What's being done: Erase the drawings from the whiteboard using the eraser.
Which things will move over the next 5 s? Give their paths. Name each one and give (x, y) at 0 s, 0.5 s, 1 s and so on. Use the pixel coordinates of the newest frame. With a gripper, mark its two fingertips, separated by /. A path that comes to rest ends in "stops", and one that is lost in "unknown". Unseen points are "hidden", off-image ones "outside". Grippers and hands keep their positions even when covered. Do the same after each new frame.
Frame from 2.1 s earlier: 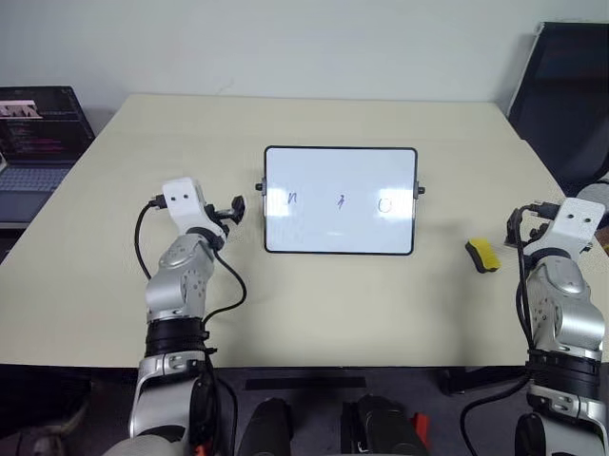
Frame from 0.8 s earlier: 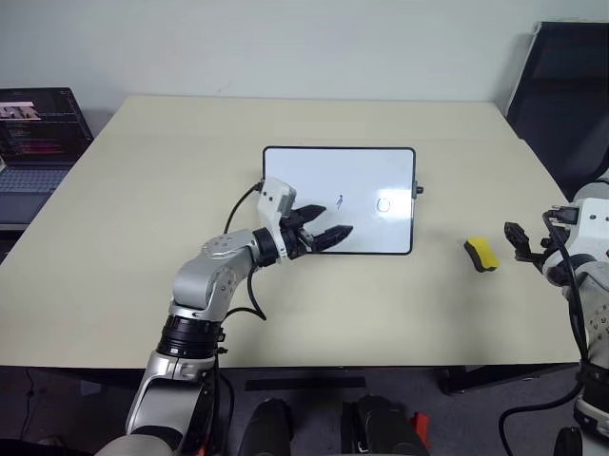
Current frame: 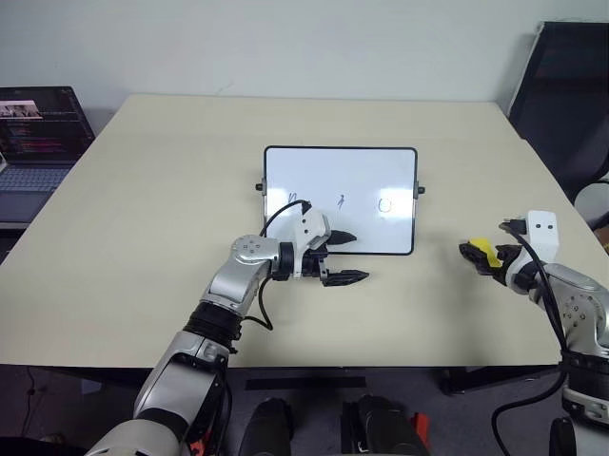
yellow and black eraser: (482, 256) (482, 256) (482, 255) (483, 254) (480, 244) (456, 206) (439, 186) (414, 187) (398, 203) (400, 209) (395, 207)
left gripper: (369, 275)/(357, 237) (364, 273)/(351, 237) (363, 272)/(350, 236) (361, 268)/(348, 233) (362, 257)/(346, 223) (358, 231)/(331, 204) (346, 234)/(314, 212) (336, 233)/(302, 214) (337, 227)/(302, 208) stops
right gripper: (460, 247)/(499, 246) (461, 251)/(499, 250) (465, 251)/(496, 250) (475, 252)/(490, 249) (472, 242)/(487, 238) (448, 207)/(465, 200) (430, 187)/(449, 180) (405, 188)/(424, 181) (389, 205)/(407, 197) (392, 211)/(409, 203) (387, 209)/(404, 200)

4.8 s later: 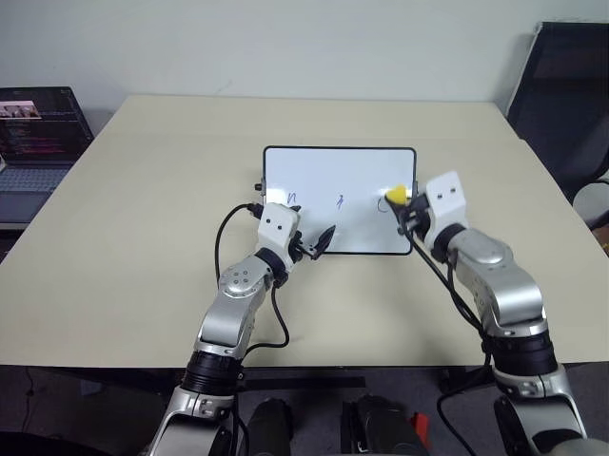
yellow and black eraser: (402, 204) (384, 210) (396, 217) (401, 205) (406, 220) (412, 235) (414, 214) (408, 222) (405, 223) (403, 222) (382, 205)
left gripper: (335, 225)/(301, 206) (335, 224)/(300, 205) (336, 224)/(300, 205) (337, 222)/(303, 203) (335, 223)/(300, 204) (333, 223)/(298, 205) (324, 235)/(290, 214) (317, 235)/(284, 215) stops
right gripper: (394, 206)/(411, 199) (377, 213)/(393, 203) (388, 220)/(405, 210) (393, 207)/(409, 198) (398, 222)/(414, 212) (404, 237)/(420, 227) (404, 218)/(420, 206) (398, 227)/(414, 216) (395, 228)/(411, 218) (392, 226)/(409, 215) (372, 209)/(387, 197)

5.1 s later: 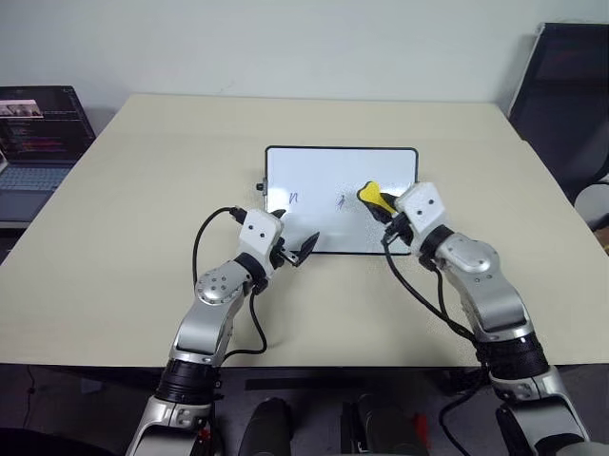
yellow and black eraser: (377, 200) (357, 185) (355, 188) (348, 226) (355, 192) (340, 205) (357, 213) (375, 220) (381, 225) (383, 223) (362, 206)
left gripper: (320, 232)/(286, 210) (323, 226)/(289, 204) (318, 229)/(286, 208) (310, 231)/(276, 211) (311, 231)/(277, 211) (309, 232)/(275, 212) (303, 233)/(268, 214) (297, 233)/(261, 215) (296, 231)/(259, 213) (297, 227)/(261, 209) (297, 226)/(261, 208)
right gripper: (366, 204)/(382, 193) (349, 191)/(363, 180) (349, 195)/(362, 183) (342, 233)/(354, 220) (349, 199)/(362, 186) (334, 211)/(346, 198) (350, 218)/(363, 205) (365, 224)/(380, 213) (371, 228)/(386, 217) (372, 227)/(387, 216) (353, 210)/(367, 199)

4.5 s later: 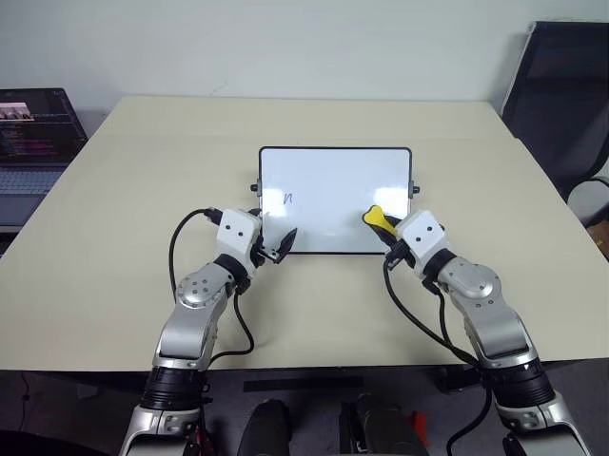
yellow and black eraser: (383, 223) (362, 206) (342, 188) (322, 184) (308, 198) (293, 213) (296, 185) (289, 210) (311, 192) (389, 207) (467, 237)
left gripper: (297, 227)/(261, 209) (297, 226)/(261, 208) (297, 225)/(261, 207) (295, 226)/(259, 207) (289, 230)/(253, 211) (283, 233)/(248, 214) (283, 232)/(247, 213) (284, 232)/(247, 213) (287, 231)/(250, 213) (331, 249)/(303, 222) (383, 278)/(365, 240)
right gripper: (372, 227)/(387, 216) (353, 210)/(367, 199) (333, 194)/(347, 182) (315, 190)/(327, 177) (302, 205)/(313, 191) (288, 219)/(298, 205) (292, 192)/(301, 178) (285, 217)/(294, 203) (303, 198)/(316, 184) (381, 211)/(395, 201) (460, 238)/(475, 232)

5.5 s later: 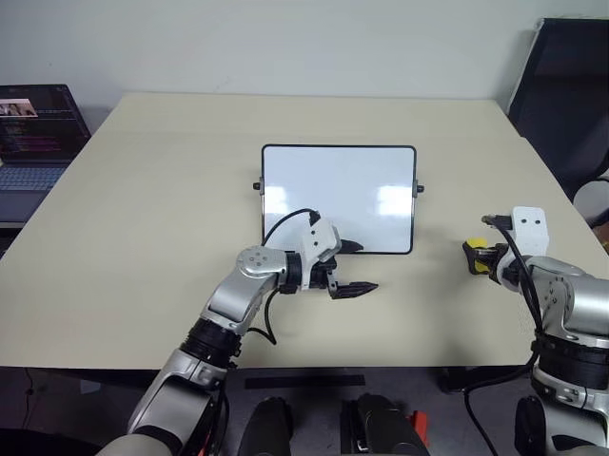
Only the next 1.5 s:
left gripper: (379, 285)/(364, 248) (377, 283)/(363, 245) (377, 282)/(362, 245) (280, 211)/(240, 203)
right gripper: (472, 255)/(487, 250) (462, 250)/(478, 246) (454, 243)/(492, 242) (493, 206)/(533, 213)

